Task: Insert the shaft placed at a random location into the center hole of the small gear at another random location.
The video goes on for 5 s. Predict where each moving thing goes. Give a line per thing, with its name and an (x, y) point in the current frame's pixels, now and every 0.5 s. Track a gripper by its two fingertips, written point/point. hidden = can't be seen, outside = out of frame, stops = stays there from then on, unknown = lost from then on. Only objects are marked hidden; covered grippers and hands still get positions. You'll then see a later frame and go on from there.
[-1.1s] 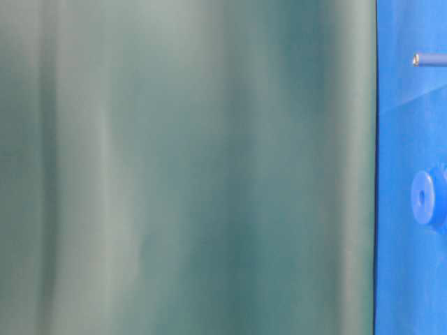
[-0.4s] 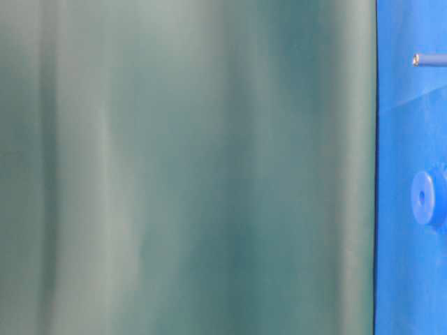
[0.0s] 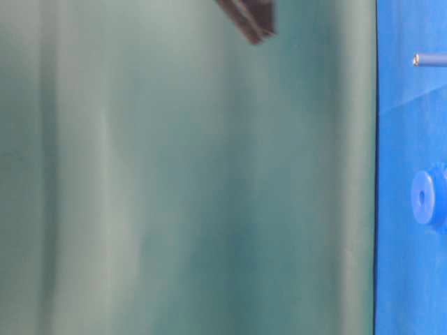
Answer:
light blue shaft with metal tip: (439, 60) (439, 60) (439, 60) (404, 71) (375, 90) (367, 145) (379, 174) (396, 195) (415, 199) hidden hidden
black robot gripper: (271, 35)/(256, 43) (404, 62)/(379, 61) (432, 68)/(410, 66) (389, 78)/(377, 76) (353, 97)/(349, 95) (346, 152)/(343, 150) (359, 182)/(356, 179) (377, 204)/(373, 201) (398, 208)/(394, 205) (417, 209)/(412, 206) (423, 211)/(414, 206)

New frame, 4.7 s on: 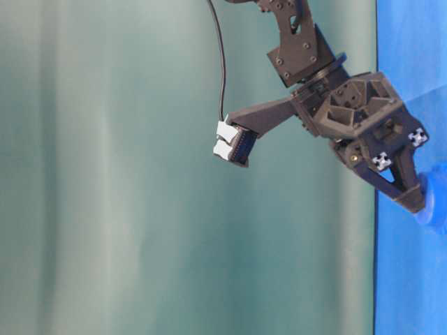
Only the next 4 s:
black robot gripper: (420, 209)/(416, 206) (425, 212)/(413, 206) (370, 222)/(358, 215) (328, 216)/(320, 209) (302, 158)/(295, 154) (278, 89)/(272, 90) (269, 63)/(263, 65) stops

